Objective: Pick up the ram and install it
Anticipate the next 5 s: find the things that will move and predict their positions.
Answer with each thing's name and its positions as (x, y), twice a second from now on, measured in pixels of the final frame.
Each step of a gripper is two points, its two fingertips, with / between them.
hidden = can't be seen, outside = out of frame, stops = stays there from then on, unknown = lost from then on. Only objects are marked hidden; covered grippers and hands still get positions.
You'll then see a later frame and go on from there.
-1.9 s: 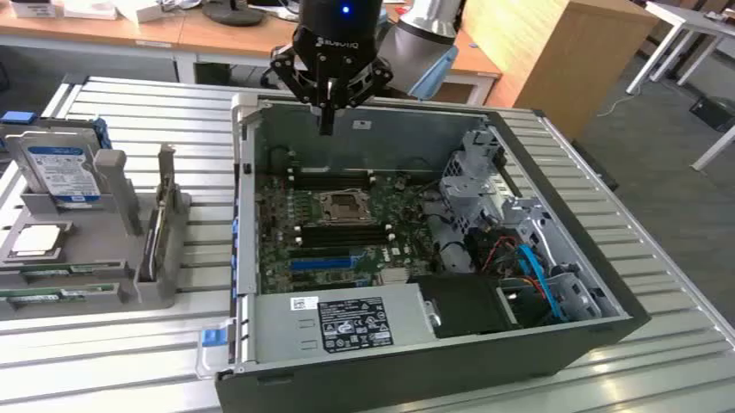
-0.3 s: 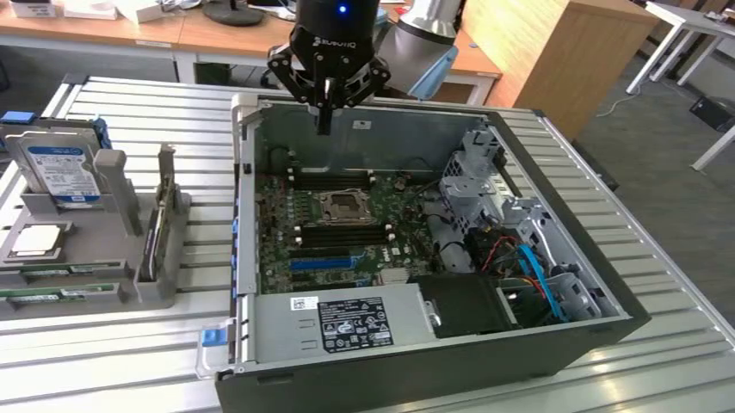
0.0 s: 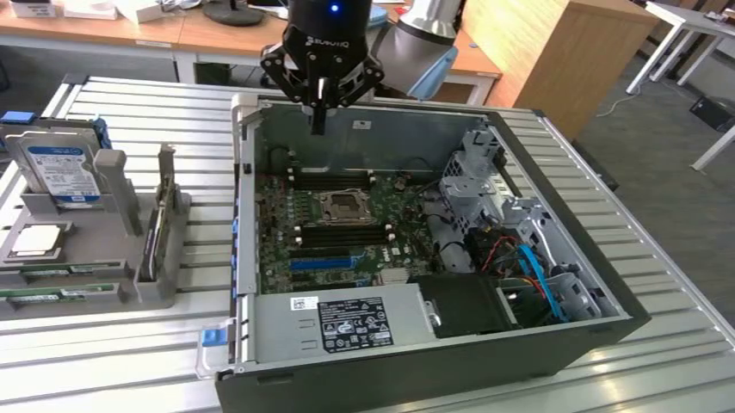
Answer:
black two-finger Robotiq gripper: (315, 134)/(322, 134) (304, 133)/(311, 133) (288, 133)/(295, 133) (270, 133)/(277, 133) (256, 132)/(263, 132) (241, 132)/(249, 132) (228, 132)/(236, 132) (216, 131)/(224, 131) (204, 131)/(212, 131) (192, 132)/(200, 132) (177, 132)/(185, 132)

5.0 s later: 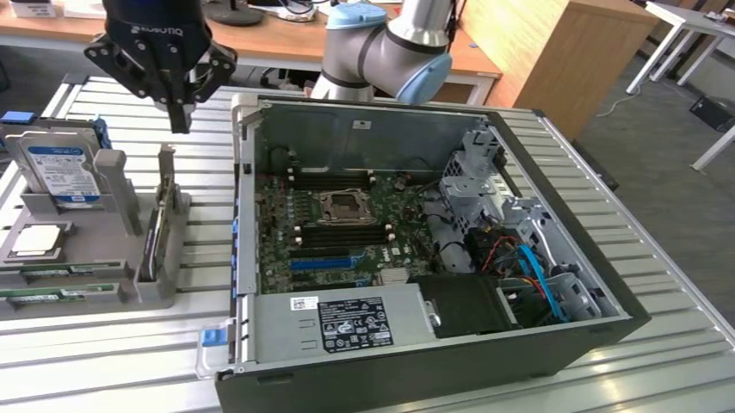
black two-finger Robotiq gripper: (177, 132)/(185, 132) (161, 133)/(170, 133) (145, 134)/(154, 134) (127, 134)/(137, 134) (113, 135)/(122, 135) (99, 136)/(108, 136) (84, 136)/(94, 136) (70, 137)/(79, 137) (60, 138)/(69, 138) (42, 138)/(52, 138) (30, 138)/(40, 138)

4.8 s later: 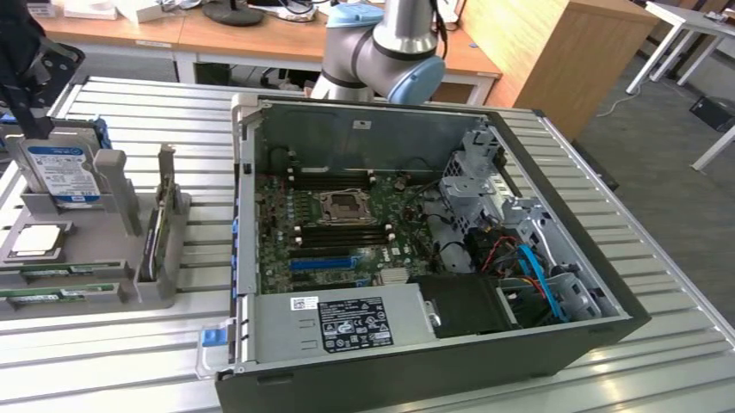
black two-finger Robotiq gripper: (32, 138)/(42, 138) (26, 138)/(36, 138) (20, 139)/(30, 139) (15, 141)/(26, 141) (12, 147)/(23, 147) (10, 151)/(20, 151) stops

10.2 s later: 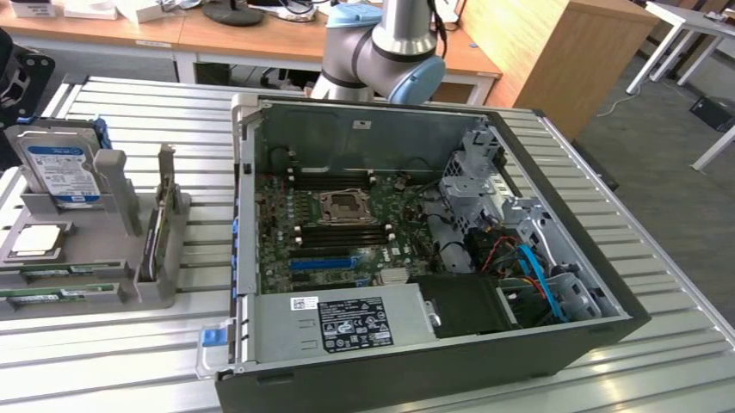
black two-finger Robotiq gripper: (7, 166)/(16, 165) (9, 168)/(17, 166) (10, 169)/(18, 166) (13, 170)/(21, 166) (14, 170)/(22, 167) (16, 171)/(23, 167) (16, 171)/(23, 168) (17, 170)/(23, 167) (20, 166)/(26, 162) stops

